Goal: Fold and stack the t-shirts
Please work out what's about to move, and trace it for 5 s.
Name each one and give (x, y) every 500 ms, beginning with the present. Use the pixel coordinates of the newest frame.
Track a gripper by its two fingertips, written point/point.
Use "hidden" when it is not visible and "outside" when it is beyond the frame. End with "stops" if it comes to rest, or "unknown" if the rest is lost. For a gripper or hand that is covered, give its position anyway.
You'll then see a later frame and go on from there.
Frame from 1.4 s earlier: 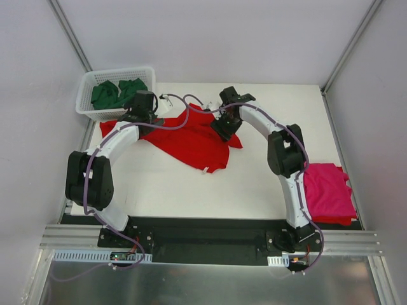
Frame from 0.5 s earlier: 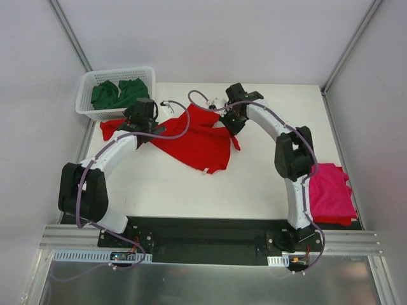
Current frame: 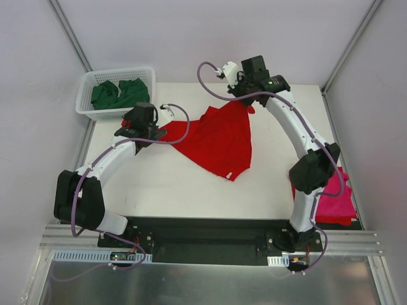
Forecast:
red t-shirt: (211, 138) (210, 135) (209, 133) (209, 132) (209, 132) (209, 132) (209, 132) (210, 132) (214, 140) (223, 158) (223, 158)
robot's left gripper: (131, 116)/(145, 134) (128, 119)/(142, 137) (131, 125)/(144, 143) (123, 109)/(137, 125) (130, 99)/(143, 114) (141, 115)/(151, 130) (152, 121)/(161, 137) (150, 124)/(159, 140) (151, 151)/(158, 166) (161, 170)/(166, 186) (161, 149)/(168, 167)
robot's right gripper: (242, 99)/(242, 99) (248, 80)/(256, 63) (251, 122)/(264, 106) (248, 154)/(257, 145) (249, 133)/(258, 125) (244, 123)/(254, 117) (235, 148)/(243, 143) (230, 160)/(238, 154) (238, 173)/(248, 163) (254, 194)/(265, 183) (256, 146)/(270, 132)

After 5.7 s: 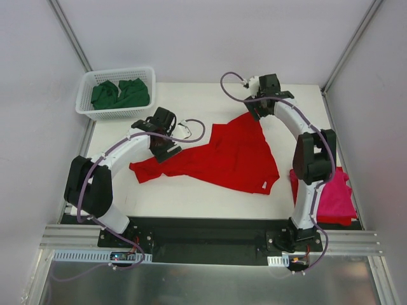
red t-shirt: (223, 158) (223, 158) (223, 158) (223, 158) (223, 158) (223, 157) (220, 157) (215, 157) stops
robot's left gripper: (154, 143)/(162, 159) (149, 155)/(157, 171) (150, 156)/(159, 171) (151, 157)/(159, 172) (150, 161)/(159, 175) (155, 167)/(155, 168) (145, 150)/(145, 151) (122, 146)/(122, 147) (116, 128)/(134, 146) (161, 147)/(168, 165) (175, 132)/(180, 143)
robot's right gripper: (256, 117)/(268, 109) (251, 111)/(262, 106) (249, 118)/(261, 114) (254, 118)/(254, 118) (255, 120)/(255, 120) (256, 114)/(256, 114) (256, 116)/(256, 116) (257, 117)/(257, 117) (257, 118)/(257, 118) (256, 120)/(256, 120) (255, 121)/(255, 121)

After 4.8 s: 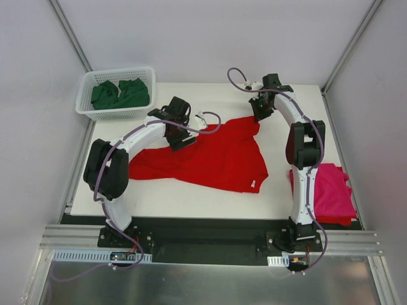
red t-shirt: (212, 158) (212, 158) (212, 158) (211, 158) (207, 154) (207, 131) (204, 128) (202, 133) (201, 161) (200, 183) (203, 169)
robot's left gripper: (173, 134)/(179, 148) (171, 140)/(179, 148) (171, 148)/(179, 154) (176, 152)/(176, 152) (166, 126)/(167, 127) (131, 100)/(132, 100) (92, 91)/(93, 91) (61, 92)/(63, 93) (9, 131)/(11, 132) (21, 147)/(23, 148) (117, 98)/(118, 99)
robot's right gripper: (256, 121)/(256, 121) (255, 121)/(255, 121) (255, 121)/(255, 121) (255, 121)/(255, 121) (256, 117)/(256, 117) (274, 74)/(274, 74) (316, 73)/(316, 73) (350, 90)/(350, 90) outside outside (347, 37)/(347, 37)

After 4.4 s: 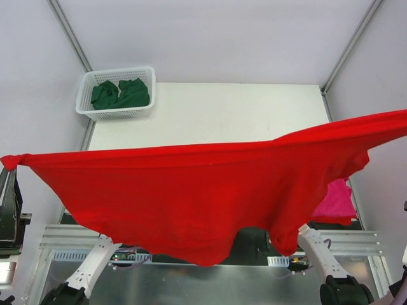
red t-shirt: (199, 187) (202, 172) (206, 158) (209, 143) (206, 135) (210, 138) (212, 139) (212, 139) (212, 140) (212, 145) (212, 148)
robot's left gripper: (9, 156)/(11, 157) (98, 103)/(100, 103) (135, 103)/(135, 104) (142, 90)/(143, 90) (140, 73)/(141, 73) (134, 78)/(147, 95) (147, 111)/(162, 129) (152, 137)/(166, 150) (158, 139)/(172, 149) (157, 151)/(170, 160) (153, 166)/(166, 176)
robot's right gripper: outside (380, 39)/(380, 39) (300, 76)/(300, 76) (289, 82)/(289, 82) (279, 65)/(279, 65) (280, 47)/(298, 35) (265, 116)/(281, 102) (254, 149)/(264, 139) (253, 160)/(263, 149) (265, 171)/(274, 158) (272, 172)/(280, 158)

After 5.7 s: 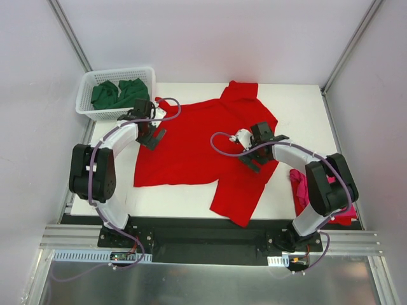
robot's left gripper: (134, 135)/(151, 147) (136, 130)/(152, 143) (134, 122)/(151, 135) (141, 123)/(157, 138) (155, 115)/(170, 130) (154, 111)/(167, 126) (153, 109)/(166, 123) (144, 109)/(159, 123) (101, 98)/(117, 118) (99, 102)/(103, 123) (102, 110)/(102, 112)
robot's right gripper: (254, 167)/(265, 151) (257, 169)/(269, 155) (258, 184)/(269, 170) (262, 174)/(274, 159) (265, 136)/(280, 124) (263, 148)/(277, 137) (262, 149)/(276, 137) (267, 138)/(282, 125) (266, 139)/(281, 127) (266, 151)/(281, 138) (267, 152)/(282, 140)

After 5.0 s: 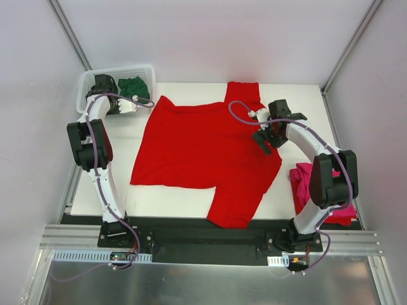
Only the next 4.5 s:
white plastic basket: (116, 91) (119, 91) (117, 91) (118, 96) (127, 107) (139, 113) (141, 113) stops
green t-shirt: (120, 93) (120, 93) (115, 94) (115, 98) (127, 111) (140, 119) stops
robot's left gripper: (102, 110)/(102, 112) (112, 115)/(113, 117) (104, 102)/(105, 105) (115, 114)/(117, 117) (126, 134)/(129, 135) (126, 119)/(147, 126) (102, 107)/(121, 119) (92, 117)/(111, 131) (90, 130)/(104, 150) (114, 119)/(109, 141)
robot's right gripper: (267, 153)/(282, 140) (266, 154)/(281, 142) (265, 159)/(280, 146) (263, 160)/(277, 147) (262, 160)/(276, 148) (261, 161)/(275, 149) (262, 164)/(275, 152) (262, 165)/(275, 153) (259, 167)/(272, 155) (259, 168)/(272, 156)

